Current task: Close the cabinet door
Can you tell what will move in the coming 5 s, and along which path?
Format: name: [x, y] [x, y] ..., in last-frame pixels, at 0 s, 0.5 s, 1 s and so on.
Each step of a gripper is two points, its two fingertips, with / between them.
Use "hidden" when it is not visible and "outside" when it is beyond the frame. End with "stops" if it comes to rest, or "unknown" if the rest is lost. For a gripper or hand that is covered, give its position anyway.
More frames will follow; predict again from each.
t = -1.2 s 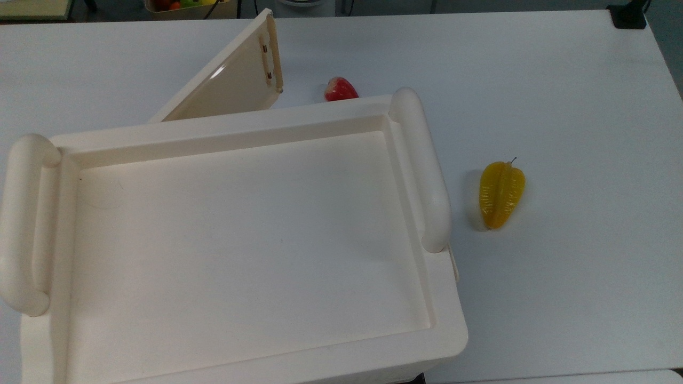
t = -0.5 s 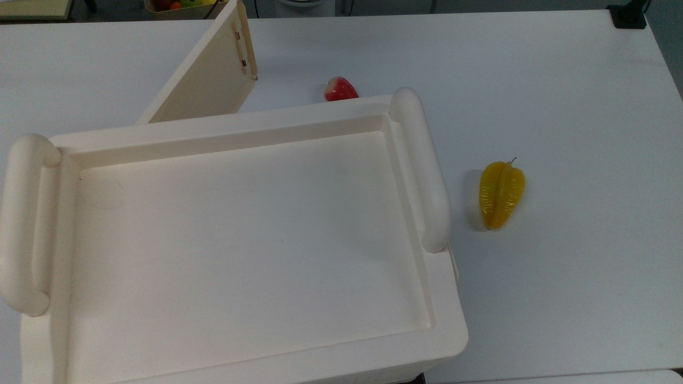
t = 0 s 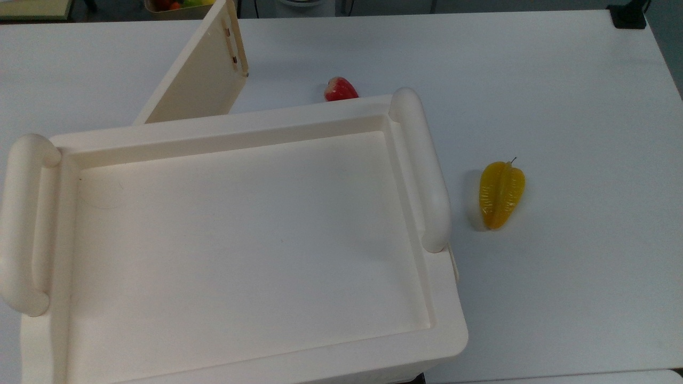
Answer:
cream cabinet door: [191, 100] [186, 98] [191, 100] [212, 110] [234, 129] hidden hidden hidden hidden hidden hidden
gripper: outside [162, 7]/[163, 7] [184, 47]/[185, 47] [217, 72]/[217, 72] [266, 109]/[266, 108] [292, 139]/[293, 139] [308, 170]/[309, 170] [316, 168]/[317, 168] [320, 173]/[320, 173] [312, 147]/[313, 147] [212, 37]/[240, 37]

